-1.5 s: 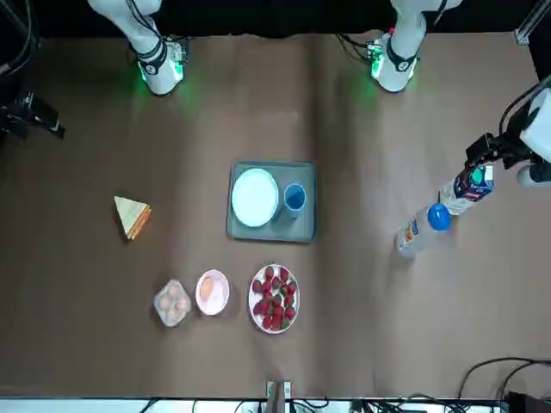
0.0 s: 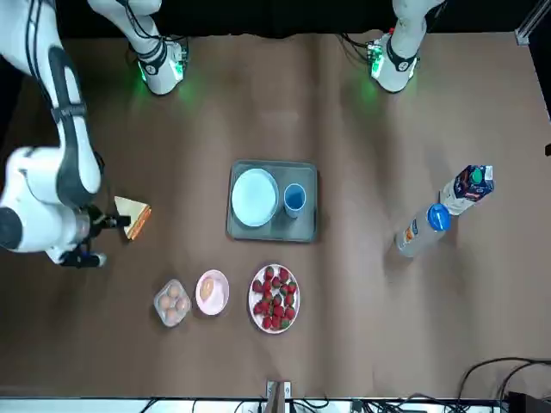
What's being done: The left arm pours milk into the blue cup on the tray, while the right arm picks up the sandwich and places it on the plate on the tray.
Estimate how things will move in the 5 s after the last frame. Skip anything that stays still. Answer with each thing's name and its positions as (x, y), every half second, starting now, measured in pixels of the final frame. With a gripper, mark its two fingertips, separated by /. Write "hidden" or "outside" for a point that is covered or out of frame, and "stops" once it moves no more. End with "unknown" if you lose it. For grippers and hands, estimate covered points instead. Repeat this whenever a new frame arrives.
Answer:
triangular sandwich: (133, 216) (133, 216) (133, 216) (133, 215) (136, 210) (138, 206) (138, 204) (158, 197) (212, 186) (245, 199) (252, 201)
left gripper: (130, 221)/(127, 224) (134, 223)/(131, 223) (138, 224)/(135, 222) (140, 224)/(138, 220) (140, 219)/(138, 216) (139, 215)/(138, 211) (140, 213)/(138, 209) (162, 206)/(159, 202) (220, 191)/(218, 190) (255, 198)/(251, 197) (261, 200)/(258, 200)
right gripper: (546, 152)/(549, 194) (538, 167)/(548, 205) (530, 181)/(545, 216) (521, 190)/(536, 223) (507, 186)/(517, 219) (494, 182)/(498, 216) (487, 181)/(489, 217) (478, 180)/(480, 215) (469, 179)/(470, 213) (460, 181)/(462, 214) (462, 183)/(464, 214)

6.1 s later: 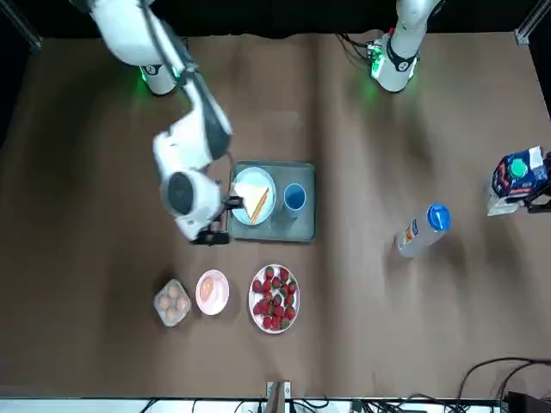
milk carton with green cap: (517, 181) (478, 149) (414, 157) (370, 166) (351, 173) (338, 173) (329, 178) (322, 185) (320, 188) (341, 192) (383, 177)
left gripper: (244, 202)/(241, 205) (161, 196)/(159, 201) (111, 183)/(110, 178) (87, 157)/(87, 151) (76, 150)/(77, 143) (80, 151)/(81, 144) (80, 152)/(81, 145) (79, 154)/(80, 147) (79, 155)/(80, 148) (79, 156)/(80, 149) (75, 155)/(76, 148)
right gripper: (507, 167)/(509, 201) (478, 127)/(475, 170) (412, 138)/(415, 175) (368, 149)/(371, 180) (341, 157)/(345, 187) (327, 158)/(330, 189) (317, 164)/(321, 194) (312, 172)/(315, 201) (310, 175)/(313, 204) (328, 179)/(334, 210) (379, 159)/(387, 193)

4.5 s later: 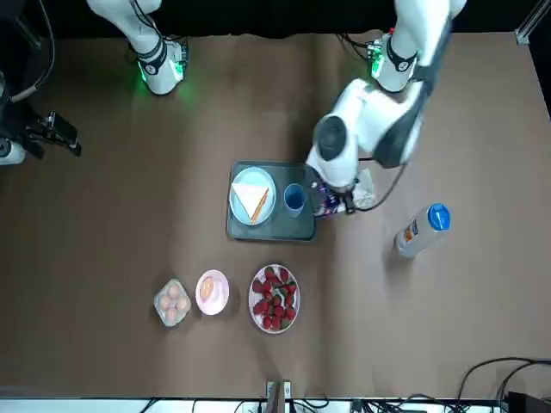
milk carton with green cap: (343, 193) (385, 176) (459, 151) (520, 159) (495, 182) (479, 193) (467, 201) stops
right gripper: (330, 179)/(336, 210) (382, 158)/(391, 191) (461, 127)/(458, 171) (513, 143)/(514, 181) (489, 171)/(489, 202) (474, 183)/(474, 212) (462, 191)/(462, 220) (458, 192)/(459, 221) (467, 187)/(470, 222) (500, 183)/(509, 216) (528, 162)/(537, 204)

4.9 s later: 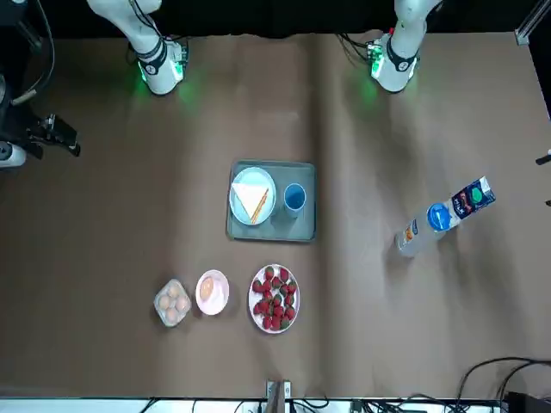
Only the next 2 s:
right gripper: (536, 162)/(546, 203) (477, 162)/(483, 208) (424, 161)/(437, 200) (426, 158)/(436, 169) (448, 146)/(450, 154)

